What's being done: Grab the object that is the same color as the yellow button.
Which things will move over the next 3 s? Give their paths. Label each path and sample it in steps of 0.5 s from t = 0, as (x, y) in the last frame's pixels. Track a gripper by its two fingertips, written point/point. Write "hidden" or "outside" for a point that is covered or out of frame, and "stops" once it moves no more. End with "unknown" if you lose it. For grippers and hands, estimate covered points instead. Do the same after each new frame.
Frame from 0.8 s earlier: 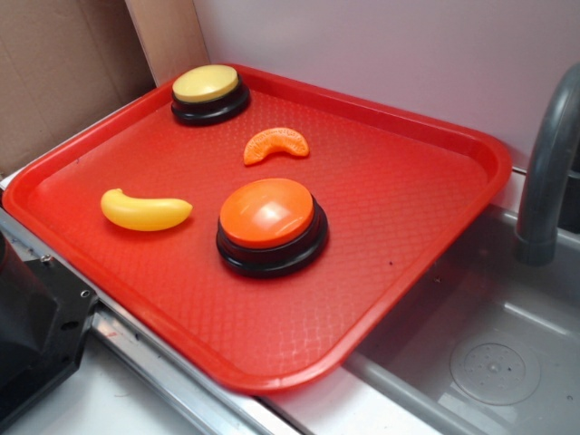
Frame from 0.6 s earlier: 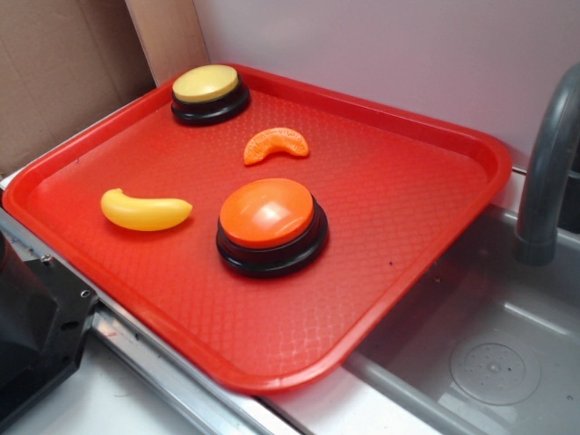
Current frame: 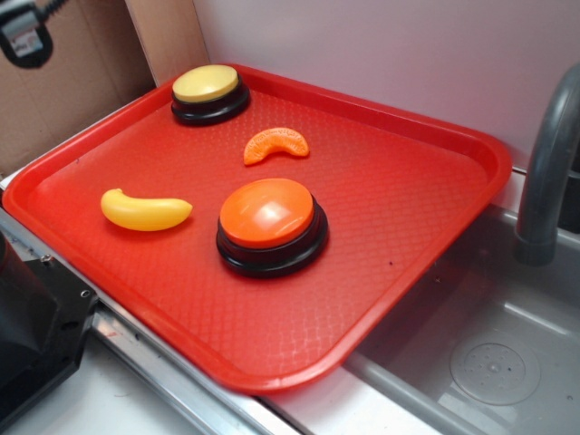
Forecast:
yellow toy banana: (145, 212) (145, 212) (145, 212) (145, 212) (148, 207) (104, 128) (77, 81)
robot's right gripper: (30, 18)/(51, 51) (106, 115)/(86, 155) (133, 164)/(113, 209) (148, 190)/(127, 235) (159, 210)/(142, 242) (133, 161)/(133, 189) (55, 42)/(85, 59)

